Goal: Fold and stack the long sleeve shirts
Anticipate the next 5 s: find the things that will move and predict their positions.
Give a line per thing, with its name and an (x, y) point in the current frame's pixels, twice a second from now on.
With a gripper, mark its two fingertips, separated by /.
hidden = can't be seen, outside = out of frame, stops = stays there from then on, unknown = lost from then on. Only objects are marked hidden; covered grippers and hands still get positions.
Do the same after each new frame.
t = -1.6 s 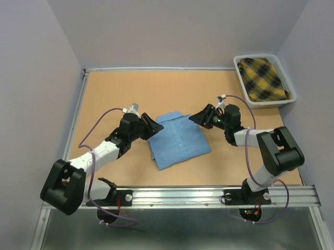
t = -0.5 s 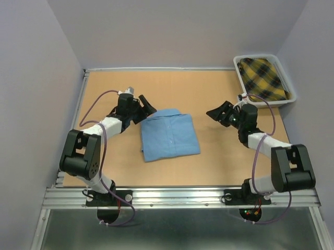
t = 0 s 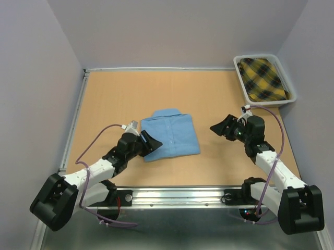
robot's left gripper: (155, 146)/(162, 143) (153, 148)/(160, 141) (173, 133)/(189, 139) (184, 147)/(191, 161) (183, 145)/(188, 155) (184, 149)/(184, 149) (185, 147)/(185, 147) (184, 150)/(184, 150) (185, 150)/(185, 150) (183, 152)/(183, 152) (182, 156)/(182, 156)
robot's right gripper: (210, 127)/(218, 130) (209, 132)/(217, 135) (210, 136)/(219, 140) (212, 137)/(222, 141) (212, 137)/(222, 141) (211, 136)/(220, 142) (200, 139)/(206, 148) (193, 129)/(198, 139) (187, 131)/(192, 140) (182, 131)/(186, 137) (183, 136)/(183, 137)

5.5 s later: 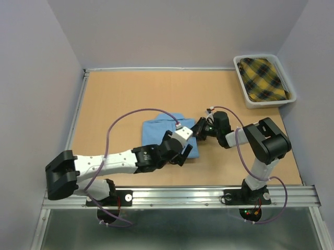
light blue folded shirt: (170, 138) (172, 140) (173, 140) (184, 131) (210, 111) (222, 106) (202, 131) (198, 136) (198, 136) (197, 137) (194, 137)
robot's left gripper: (174, 145)/(186, 154) (141, 135)/(150, 133) (148, 142)/(150, 141) (153, 139)/(160, 137) (146, 127)/(157, 123) (142, 130)/(153, 126) (139, 141)/(150, 137) (136, 142)/(147, 137) (150, 147)/(160, 142) (166, 141)/(175, 136) (172, 141)/(172, 140)
robot's right gripper: (184, 133)/(184, 133) (187, 136)/(188, 136) (188, 136)/(188, 136) (192, 128)/(193, 128) (220, 96)/(220, 96) (220, 92)/(220, 92) (180, 137)/(181, 135) (162, 140)/(176, 130) (195, 115)/(210, 115) (218, 123)/(231, 128) (216, 121)/(228, 126)

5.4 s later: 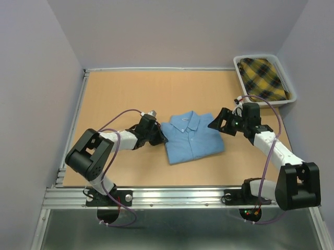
light blue folded shirt: (192, 137) (188, 137) (185, 137) (184, 136) (182, 136) (173, 129) (171, 128) (171, 128) (171, 128) (171, 128) (157, 117)
robot's left gripper: (167, 140)/(167, 140) (163, 140)/(163, 140) (160, 140)/(160, 140) (157, 139)/(157, 139) (157, 139)/(157, 139) (148, 124)/(149, 123) (138, 118)/(150, 110) (159, 153)/(165, 145) (163, 151)/(167, 142) (166, 145)/(167, 142) (158, 134)/(158, 133)
robot's right gripper: (208, 126)/(218, 129) (192, 141)/(197, 143) (203, 144)/(207, 149) (203, 115)/(207, 118) (193, 117)/(197, 122) (208, 103)/(212, 108) (213, 110)/(221, 113) (216, 117)/(225, 120) stops

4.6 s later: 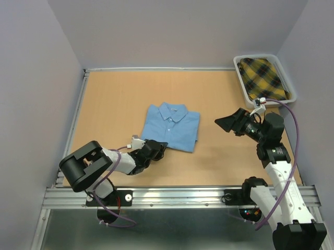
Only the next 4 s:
light blue folded shirt: (171, 128) (154, 115) (137, 102) (125, 93) (121, 92) (116, 90) stops
robot's left gripper: (166, 144)/(166, 143) (153, 128)/(153, 127) (133, 109)/(133, 108) (112, 108)/(112, 107) (112, 104)/(112, 103) (111, 119)/(108, 105) (80, 95)/(96, 85) (69, 119)/(90, 111) (54, 150)/(72, 140)
robot's right gripper: (215, 120)/(224, 122) (216, 118)/(225, 120) (217, 113)/(226, 114) (216, 111)/(226, 113) (216, 111)/(226, 113) (219, 109)/(231, 112) (243, 97)/(261, 102) (261, 100)/(282, 106) (275, 116)/(298, 120)

